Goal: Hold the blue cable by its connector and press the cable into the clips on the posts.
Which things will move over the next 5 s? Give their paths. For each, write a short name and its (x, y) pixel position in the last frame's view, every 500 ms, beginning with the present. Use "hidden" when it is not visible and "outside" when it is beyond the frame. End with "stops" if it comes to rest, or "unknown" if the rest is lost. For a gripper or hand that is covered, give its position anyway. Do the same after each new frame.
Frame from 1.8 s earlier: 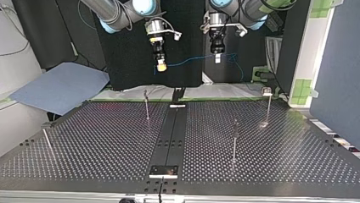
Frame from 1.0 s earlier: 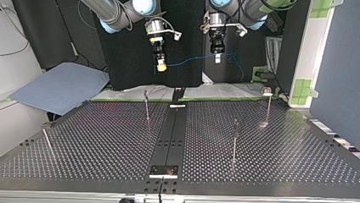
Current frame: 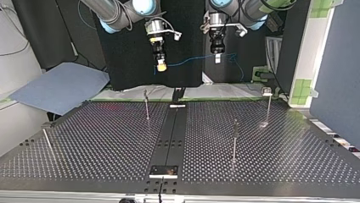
robot's right gripper: (162, 66) (162, 66) (162, 66) (162, 66) (162, 66) (162, 66) (162, 67) (162, 67) (159, 66) (159, 60) (164, 69)

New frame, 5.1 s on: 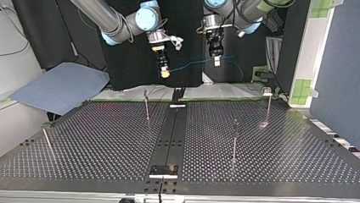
blue cable: (215, 64) (219, 74) (223, 79) (228, 83) (233, 93) (235, 99) (234, 104) (236, 107) (238, 109) (241, 112) (240, 116)
robot's left gripper: (217, 65) (220, 83) (231, 88) (235, 89) (244, 105) (247, 108) (245, 115) (247, 119) (251, 122) (255, 129) (254, 138)
robot's right gripper: (166, 72) (170, 87) (173, 93) (184, 101) (185, 106) (184, 114) (182, 117) (178, 120) (182, 119) (185, 121) (181, 125)

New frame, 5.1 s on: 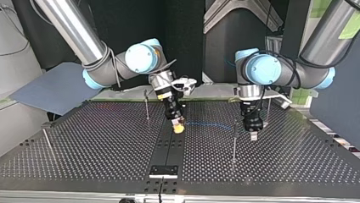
robot's left gripper: (254, 139) (256, 141) (256, 142) (255, 143) (260, 139) (256, 122) (245, 112) (237, 109) (240, 108) (239, 109) (233, 109)
robot's right gripper: (180, 125) (177, 129) (174, 131) stops

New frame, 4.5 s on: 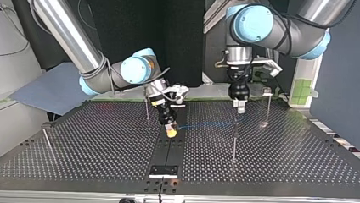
blue cable: (234, 114) (233, 114) (233, 114) (232, 114) (232, 114) (232, 114) (232, 114) (232, 114) (231, 114) (227, 113) (222, 111)
robot's left gripper: (239, 109) (233, 109) (222, 117) (222, 131) (220, 131) (224, 136) (227, 137) (223, 137) (223, 138) (218, 136) (204, 126)
robot's right gripper: (173, 129) (173, 130) (171, 130) (170, 131) (170, 131) (170, 131) (171, 130) (171, 130) (171, 130) (164, 126) (153, 116)

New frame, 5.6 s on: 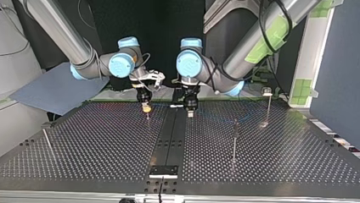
blue cable: (218, 108) (215, 105) (213, 102) (211, 101) (209, 99) (209, 100) (209, 100) (207, 101) (205, 101) (202, 101) (202, 103)
robot's left gripper: (191, 116) (185, 107) (179, 102) (173, 94) (169, 89) (167, 86) (164, 88) (161, 89) (160, 90) stops
robot's right gripper: (148, 105) (144, 96) (140, 88) (135, 81) (134, 79) (134, 82) (135, 82) (130, 84) (125, 88) (119, 90) (118, 93)

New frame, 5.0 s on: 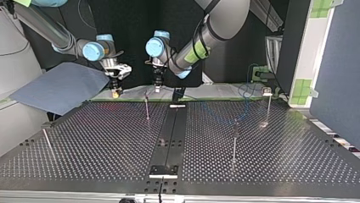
blue cable: (202, 103) (200, 104) (200, 104) (201, 105) (200, 107) stops
robot's left gripper: (157, 91) (154, 93) (154, 96) (156, 98) (153, 106) (159, 109) (161, 109) (163, 107) (162, 102) (152, 96) (141, 85)
robot's right gripper: (118, 93) (117, 96) (115, 97) (118, 96) (117, 100) (117, 103) stops

